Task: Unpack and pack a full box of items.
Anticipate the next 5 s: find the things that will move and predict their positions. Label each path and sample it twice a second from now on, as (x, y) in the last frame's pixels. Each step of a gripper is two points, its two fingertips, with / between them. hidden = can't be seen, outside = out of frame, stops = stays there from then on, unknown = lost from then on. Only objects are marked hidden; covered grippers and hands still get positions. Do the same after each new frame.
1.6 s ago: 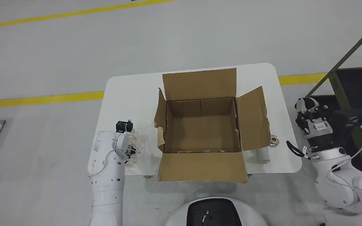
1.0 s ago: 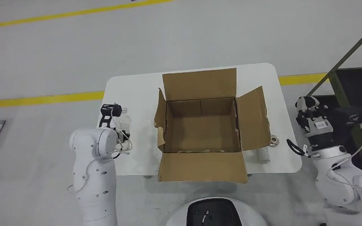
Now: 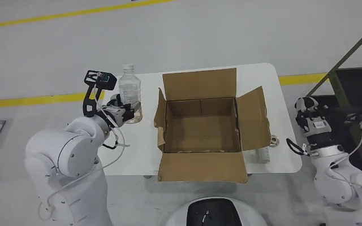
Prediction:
clear plastic water bottle: (130, 95) (166, 95) (197, 97) (208, 109) (203, 122) (199, 125) (195, 126) (191, 128) (190, 132) (190, 134) (191, 136)
robot's left gripper: (123, 100)/(140, 103) (178, 88)/(193, 96) (187, 97)/(201, 104) (203, 112)/(216, 115) (196, 127)/(209, 125) (196, 128)/(209, 126) (188, 131)/(200, 128) (185, 131)/(197, 129) (186, 135)/(199, 134) (182, 136)/(199, 133) (175, 139)/(205, 132)
robot's right gripper: (300, 98)/(300, 98) (300, 96)/(300, 96) (307, 96)/(307, 96) (303, 95)/(304, 95) stops

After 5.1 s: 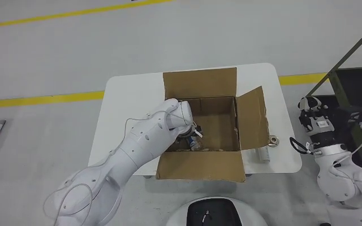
robot's left gripper: (175, 139)/(205, 133) (176, 139)/(206, 132) (182, 128)/(216, 123) (157, 108)/(193, 96) (111, 128)/(138, 107) (115, 128)/(142, 109) (136, 118)/(175, 122) (138, 118)/(174, 120) (128, 121)/(163, 119) (121, 123)/(155, 119) (119, 126)/(153, 122)
robot's right gripper: (303, 98)/(303, 98) (305, 97)/(305, 97) (305, 98)/(305, 98) (301, 98)/(301, 98) (296, 98)/(296, 98) stops

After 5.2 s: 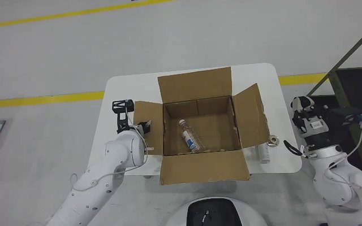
white spray bottle: (263, 150) (263, 150) (263, 150) (263, 150) (263, 150) (263, 150) (263, 150) (262, 150) (275, 133) (304, 98) (273, 106)
robot's left gripper: (119, 126)/(153, 122) (112, 119)/(149, 111) (101, 122)/(135, 109) stops
robot's right gripper: (295, 97)/(295, 97) (295, 102)/(296, 101) (289, 119)/(290, 119) (277, 135)/(278, 134) (262, 142)/(276, 137) (259, 147)/(275, 143) (254, 149)/(272, 145) (254, 149)/(268, 146) (266, 135)/(274, 134) (297, 98)/(303, 96) (266, 107)/(272, 104)

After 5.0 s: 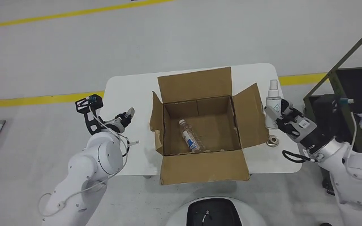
white spray bottle: (273, 106) (235, 106) (220, 111) (210, 118) (204, 126) (199, 131) (198, 132) (198, 133) (198, 134) stops
robot's right gripper: (266, 107)/(272, 104) (230, 108)/(237, 105) (209, 115)/(216, 112) (204, 124)/(211, 120) (200, 128)/(207, 126) (194, 133)/(201, 130) (191, 134)/(198, 131) (190, 134)/(199, 130) (191, 128)/(202, 122) (223, 106)/(224, 106) (297, 108)/(297, 108)

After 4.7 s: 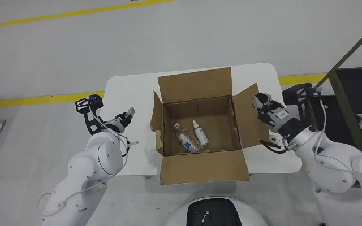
round metal flange: (273, 141) (273, 141) (273, 141) (273, 141) (273, 141) (273, 141) (272, 141) (271, 141) (275, 124) (268, 112) (256, 110)
robot's right gripper: (252, 98)/(253, 98) (307, 127)/(308, 127) (286, 141)/(287, 141) (278, 138)/(288, 135) (270, 140)/(286, 135) (267, 142)/(286, 136) (267, 142)/(283, 137) (266, 142)/(280, 138) (272, 134)/(275, 133) (280, 101)/(283, 101) (253, 111)/(254, 110)

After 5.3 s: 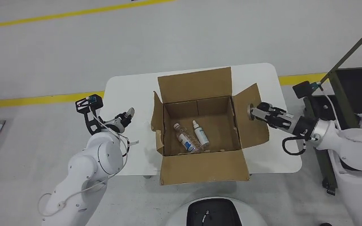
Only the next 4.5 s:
round metal flange: (251, 112) (236, 116) (221, 119) (209, 122) (210, 123) stops
robot's right gripper: (252, 111)/(254, 110) (212, 111)/(215, 109) (211, 117)/(214, 116) (208, 121)/(211, 120) (207, 121)/(213, 119) (203, 120)/(213, 116) (224, 81)/(224, 81) (301, 80)/(301, 80) (246, 98)/(246, 98) (223, 117)/(224, 117)

